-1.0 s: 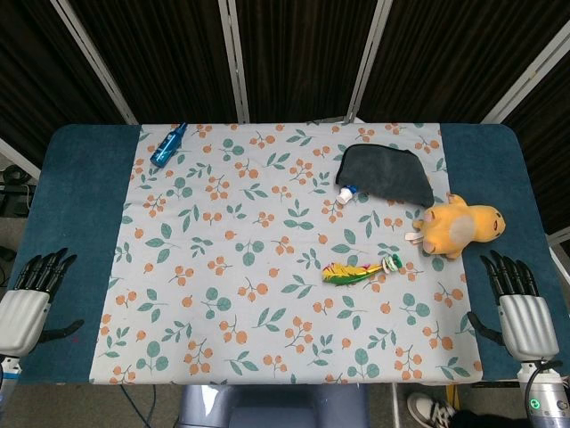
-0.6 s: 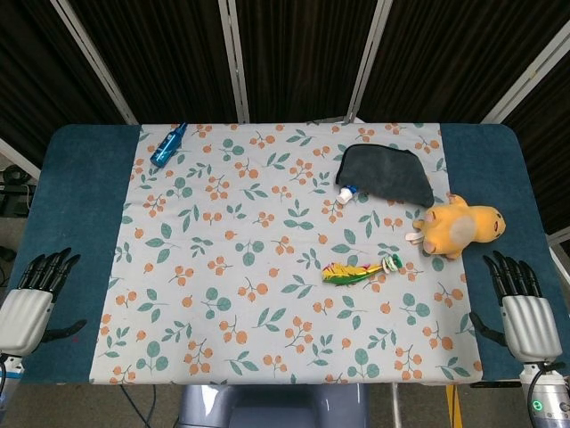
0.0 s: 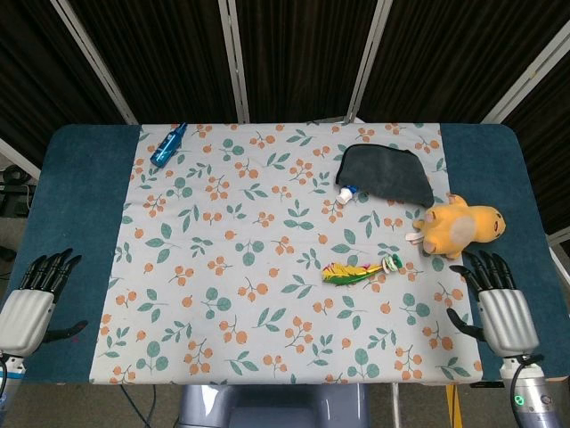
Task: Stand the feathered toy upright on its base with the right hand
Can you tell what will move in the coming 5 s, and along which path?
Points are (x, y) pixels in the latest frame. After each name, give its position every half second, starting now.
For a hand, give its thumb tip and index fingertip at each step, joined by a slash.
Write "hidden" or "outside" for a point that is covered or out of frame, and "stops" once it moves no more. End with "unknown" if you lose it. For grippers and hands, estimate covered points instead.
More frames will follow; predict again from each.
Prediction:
colorful feathered shuttlecock: (360, 270) (360, 270) (360, 270) (360, 270) (360, 270) (360, 270) (360, 270) (360, 270) (359, 262) (375, 252) (372, 247)
right robot hand: (448, 309)/(450, 267) (370, 294)/(365, 267) (338, 282)/(337, 267) (332, 279)/(330, 267) (328, 276)/(327, 267) (327, 277)/(326, 269) (326, 277)/(325, 271) (325, 276)/(325, 272) (330, 264)/(330, 259) (357, 249)/(357, 244) (381, 237)/(379, 234)

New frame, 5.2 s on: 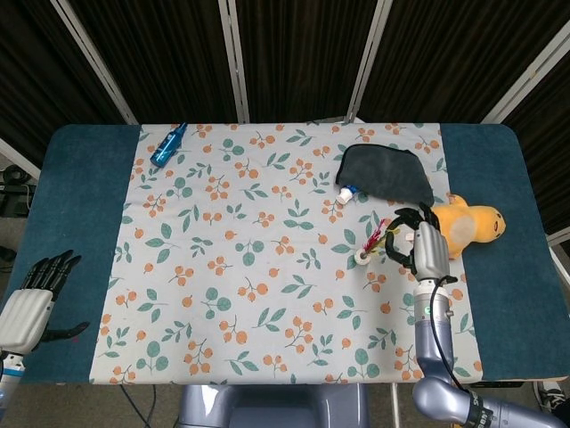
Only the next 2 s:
colorful feathered shuttlecock: (371, 244) (388, 246) (390, 250) (399, 250) (401, 250)
right robot hand: (390, 233)/(388, 230) (400, 234)/(398, 231) (406, 241)/(403, 235) (418, 249)/(425, 227) (430, 256)/(452, 215)

